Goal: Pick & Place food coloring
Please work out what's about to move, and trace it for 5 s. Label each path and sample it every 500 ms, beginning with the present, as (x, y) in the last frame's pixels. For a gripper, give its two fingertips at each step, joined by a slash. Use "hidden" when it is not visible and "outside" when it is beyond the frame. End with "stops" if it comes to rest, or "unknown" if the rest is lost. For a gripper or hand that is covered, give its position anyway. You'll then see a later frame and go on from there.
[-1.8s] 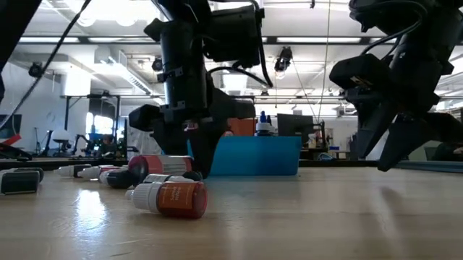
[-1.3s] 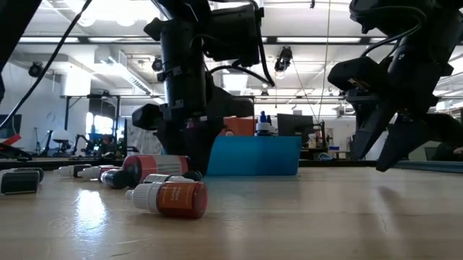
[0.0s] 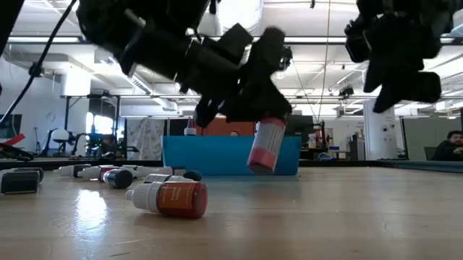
large pink food coloring bottle: (268, 137) (284, 139) (300, 141) (294, 144) (280, 142) (268, 140) (263, 140) stops
robot's left gripper: (280, 116)/(287, 112) (306, 115)/(314, 112) (320, 129)/(329, 126) (297, 161)/(312, 163) (287, 165)/(302, 167) (227, 149)/(237, 150) (150, 89)/(155, 74) (83, 104)/(81, 89) (54, 117)/(48, 102) stops
robot's right gripper: (367, 95)/(375, 112) (358, 96)/(366, 111) (352, 96)/(366, 114) (320, 99)/(350, 131) (312, 89)/(343, 122) (313, 90)/(343, 122) (270, 87)/(294, 115) (267, 88)/(281, 103) (246, 102)/(262, 113) (256, 116)/(267, 121) (260, 117)/(266, 120)

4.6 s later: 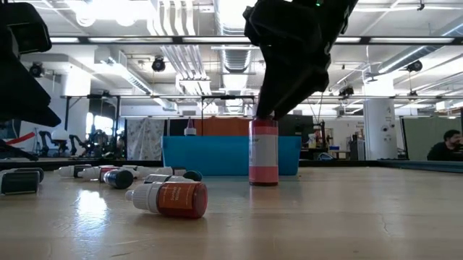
large pink food coloring bottle: (263, 140) (263, 140) (263, 139) (236, 110) (244, 113) (239, 137) (238, 144) (235, 144) stops
robot's left gripper: (54, 117)/(48, 102) (56, 116)/(51, 101) (56, 116)/(51, 101) (56, 117)/(51, 102) (60, 115)/(55, 100) (65, 112)/(62, 97) (65, 113)/(62, 99) (65, 115)/(62, 102) (61, 119)/(58, 107) (17, 152)/(13, 149) (31, 164)/(20, 166)
robot's right gripper: (260, 118)/(269, 122) (258, 116)/(265, 119) (254, 112)/(262, 116) (231, 83)/(237, 86) (236, 83)/(241, 85) (236, 122)/(241, 123) (232, 124)/(236, 125) (233, 125)/(239, 126) (227, 104)/(238, 107) (253, 80)/(260, 84) (267, 75)/(276, 82)

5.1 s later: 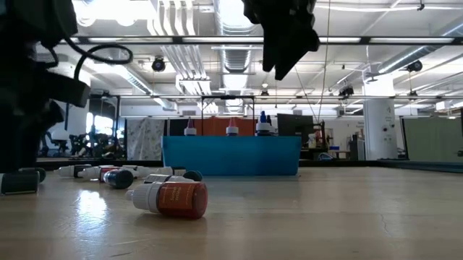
small purple-labeled bottle: (10, 183) (10, 183) (10, 183) (11, 183) (11, 183) (26, 184) (34, 184) (37, 183) (44, 183) stops
small dark bottle with white cap: (22, 176) (36, 176) (22, 177) (16, 178) hidden (12, 178) (15, 177) (50, 160) (181, 93) hidden hidden
robot's left gripper: (29, 170)/(16, 174) (24, 185)/(13, 190) (11, 156)/(11, 156) (10, 149)/outside outside outside (8, 193)/(11, 195) (37, 171)/(38, 171) (201, 98)/(204, 95) (184, 97)/(192, 94) (116, 79)/(118, 70)
robot's right gripper: (267, 72)/(278, 80) (274, 59)/(291, 72) (299, 60)/(313, 69) (337, 90)/(345, 94) (358, 117)/(366, 117) (348, 117)/(357, 116) (341, 116)/(353, 115) (329, 97)/(345, 100) (320, 61)/(337, 70) (319, 68)/(323, 84) (226, 92)/(235, 115)

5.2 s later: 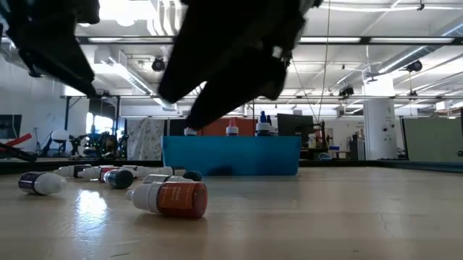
small orange-labeled bottle: (169, 199) (169, 199) (175, 194) (184, 188) hidden hidden hidden hidden hidden hidden hidden
robot's left gripper: (94, 90)/(95, 80) (84, 104)/(82, 98) (83, 105)/(81, 99) (83, 105)/(80, 100) (83, 105)/(80, 100) (83, 105)/(80, 100) (83, 105)/(80, 100) (83, 105)/(80, 100) (102, 93)/(103, 87) (115, 79)/(120, 70) (76, 99)/(35, 95)
robot's right gripper: (167, 102)/(190, 126) (108, 181)/(153, 178) (148, 217)/(167, 209) (165, 110)/(169, 111) (217, 109)/(221, 109) (209, 102)/(220, 105) (230, 75)/(236, 87) (270, 104)/(268, 115) (269, 97)/(275, 115) (261, 94)/(272, 110) (266, 100)/(275, 114)

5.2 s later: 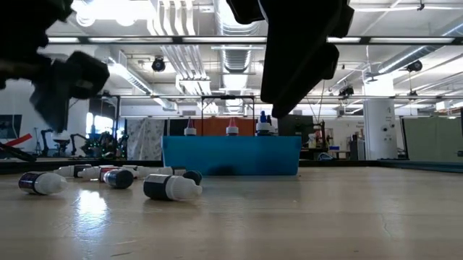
small black-labeled bottle: (171, 187) (171, 187) (171, 187) (171, 187) (171, 187) (171, 187) (171, 187) (177, 162) (184, 136) (190, 116) hidden
small dark green bottle: (188, 177) (188, 177) (188, 177) (188, 177) (188, 177) (188, 177) (188, 177) (195, 177) (202, 176) (207, 176) (202, 175)
robot's left gripper: (58, 128)/(3, 126) (68, 186)/(21, 195) (60, 191)/(53, 193) (172, 89)/(170, 90) (210, 105)/(211, 105) (179, 96)/(177, 94) (131, 69)/(126, 62) (118, 86)/(112, 78) (118, 86)/(112, 77) (116, 88)/(110, 80) (125, 97)/(123, 84)
robot's right gripper: (267, 103)/(276, 116) (266, 105)/(276, 117) (269, 109)/(279, 120) (255, 62)/(270, 74) (259, 61)/(273, 72) (252, 88)/(265, 102) (207, 134)/(226, 146) (174, 181)/(198, 178) (180, 200)/(191, 197) (194, 97)/(197, 98) (205, 94)/(218, 97)

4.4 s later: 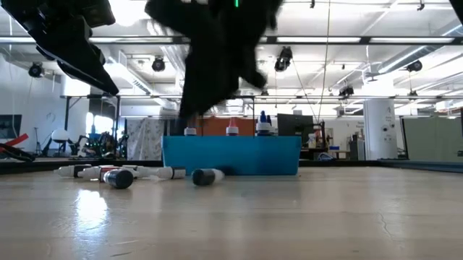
small dark green bottle: (208, 176) (203, 176) (198, 175) (205, 176) stops
small dark bottle with white cap: (73, 171) (73, 171) (73, 171) (73, 171) (73, 171) (73, 171) (75, 168) (127, 133) (203, 83) hidden hidden
robot's left gripper: (116, 88)/(110, 79) (119, 96)/(117, 85) (115, 124)/(111, 115) (56, 139)/(55, 141) (73, 150)/(75, 151) (70, 172)/(70, 176) (78, 177)/(77, 179) (136, 120)/(137, 119) (203, 104)/(207, 103) (128, 60)/(125, 54) (99, 54)/(97, 41)
robot's right gripper: (185, 126)/(188, 126) (207, 100)/(217, 102) (220, 80)/(236, 89) (205, 102)/(227, 110) (206, 109)/(228, 118) (207, 109)/(229, 119) (210, 110)/(231, 120) (232, 98)/(249, 104) (257, 78)/(273, 87) (204, 116)/(232, 129) (181, 176)/(212, 184)

